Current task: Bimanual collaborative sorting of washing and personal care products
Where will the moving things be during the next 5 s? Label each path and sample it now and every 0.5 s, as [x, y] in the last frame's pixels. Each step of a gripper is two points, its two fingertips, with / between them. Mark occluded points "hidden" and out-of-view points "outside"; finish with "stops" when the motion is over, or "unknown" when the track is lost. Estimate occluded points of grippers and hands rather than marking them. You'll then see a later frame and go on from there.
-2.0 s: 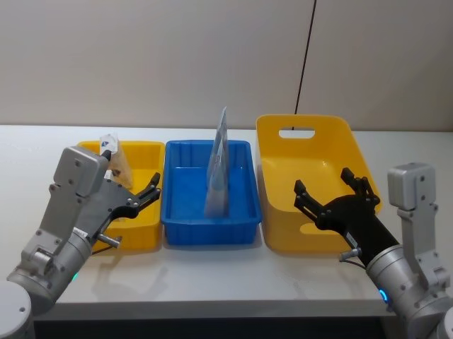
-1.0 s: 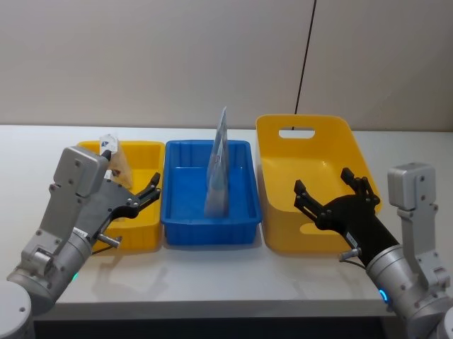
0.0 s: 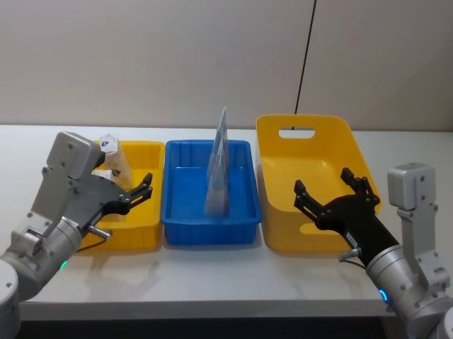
white tissue pack: [108, 196] [108, 196] [108, 196] [108, 196] [108, 196] [108, 196] [108, 196] [107, 195] [107, 195] [104, 183] [107, 161]
robot's left gripper: [103, 155]/[147, 177] [82, 161]/[126, 178] [70, 167]/[113, 179] [70, 175]/[112, 184] [75, 179]/[116, 186] [83, 183]/[123, 190] [84, 187]/[124, 194] [89, 184]/[120, 189] [95, 183]/[111, 185] [91, 170]/[107, 173] [95, 139]/[110, 146]

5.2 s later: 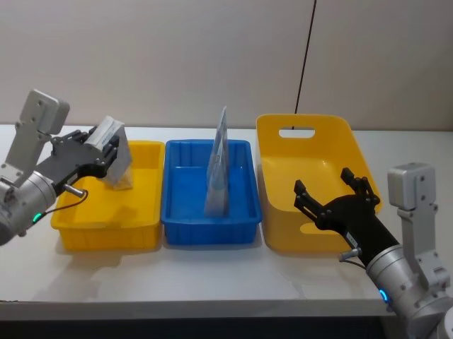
white tissue pack: [110, 151] [126, 142] [149, 147] [176, 162] [189, 180] [190, 195] [179, 202] stops
robot's left gripper: [100, 131]/[115, 139] [118, 119]/[131, 130] [144, 123]/[155, 138] [176, 139]/[183, 157] [200, 159]/[203, 180] [186, 171]/[189, 192] [177, 178]/[179, 200] stops
robot's right gripper: [299, 182]/[345, 169] [299, 182]/[345, 169] [299, 182]/[345, 169] [299, 182]/[345, 169] [299, 182]/[345, 169] [299, 182]/[345, 169] [299, 182]/[345, 169] [299, 182]/[345, 169] [298, 179]/[343, 165] [285, 169]/[326, 152] [266, 167]/[300, 144]

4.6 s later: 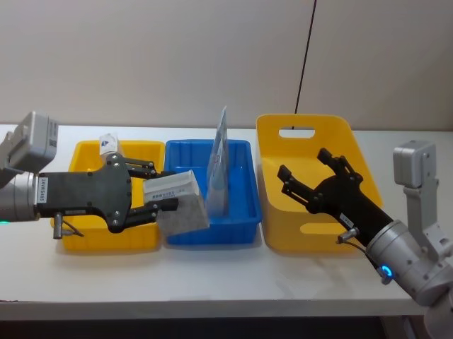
white tissue pack: [176, 203] [176, 203] [176, 203] [176, 203] [176, 203] [176, 203] [176, 203] [176, 203] [176, 203] [176, 206] [185, 203]
robot's left gripper: [175, 178]/[177, 200] [175, 178]/[177, 200] [175, 178]/[177, 200] [175, 178]/[177, 200] [175, 178]/[177, 200] [175, 178]/[177, 200] [175, 178]/[177, 200] [175, 178]/[177, 200] [175, 178]/[177, 200] [176, 172]/[178, 206] [174, 162]/[178, 218]
robot's right gripper: [282, 167]/[321, 149] [263, 167]/[295, 143] [244, 175]/[267, 144] [227, 191]/[239, 153] [216, 216]/[215, 172] [205, 238]/[193, 189] [196, 235]/[184, 184] [188, 220]/[180, 175] [182, 213]/[178, 190] [180, 213]/[177, 197] [183, 210]/[180, 194]

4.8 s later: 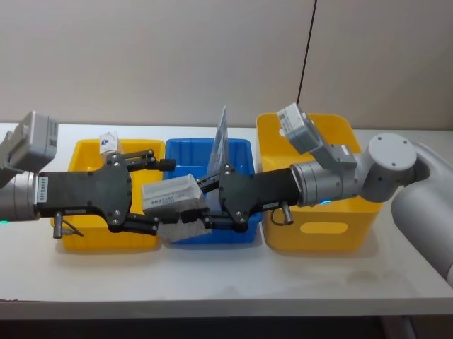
white tissue pack: [176, 208] [199, 195] [222, 183] [245, 169] [266, 153] [284, 143] [305, 135] [323, 122] [308, 112] [292, 107] [294, 109]
robot's right gripper: [181, 212]/[178, 196] [192, 201]/[190, 186] [222, 188]/[221, 173] [252, 171]/[253, 157] [271, 155]/[276, 142] [287, 144]/[295, 134] [305, 135]/[316, 128] [323, 123]/[334, 117] [307, 112]/[318, 106] [291, 106]/[301, 100] [295, 108]/[305, 102]

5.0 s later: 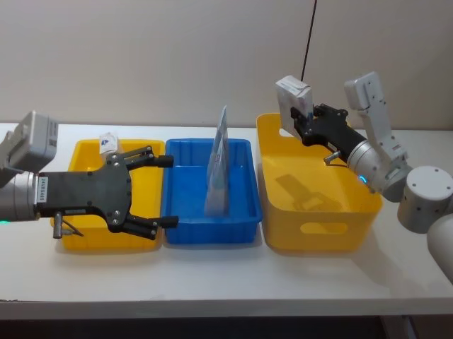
white tissue pack: [294, 109] [294, 155] [294, 202] [294, 211] [294, 211] [294, 211] [294, 211] hidden [294, 211] stops
robot's right gripper: [295, 108]/[305, 102] [299, 110]/[308, 104] [292, 111]/[317, 98] [286, 110]/[321, 92] [274, 114]/[311, 94] [260, 141]/[299, 120] [248, 168]/[287, 146] [236, 178]/[276, 156] [225, 184]/[266, 164] [217, 181]/[257, 162] [203, 177]/[241, 157]

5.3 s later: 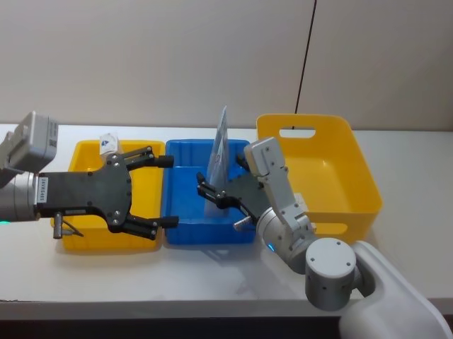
light blue and white refill pouch: [217, 182] [217, 182] [217, 182] [220, 180] [228, 179] [226, 169] [220, 141] [247, 99] [282, 92] [306, 110] [304, 121]
robot's right gripper: [199, 174]/[237, 155] [198, 170]/[232, 153] [206, 163]/[223, 155] [219, 158]/[221, 158] [228, 156]/[229, 155] [230, 141]/[231, 140] [227, 106]/[229, 105] [258, 68]/[260, 67] [293, 65]/[294, 65] [315, 84]/[317, 83] [310, 96]/[311, 96]

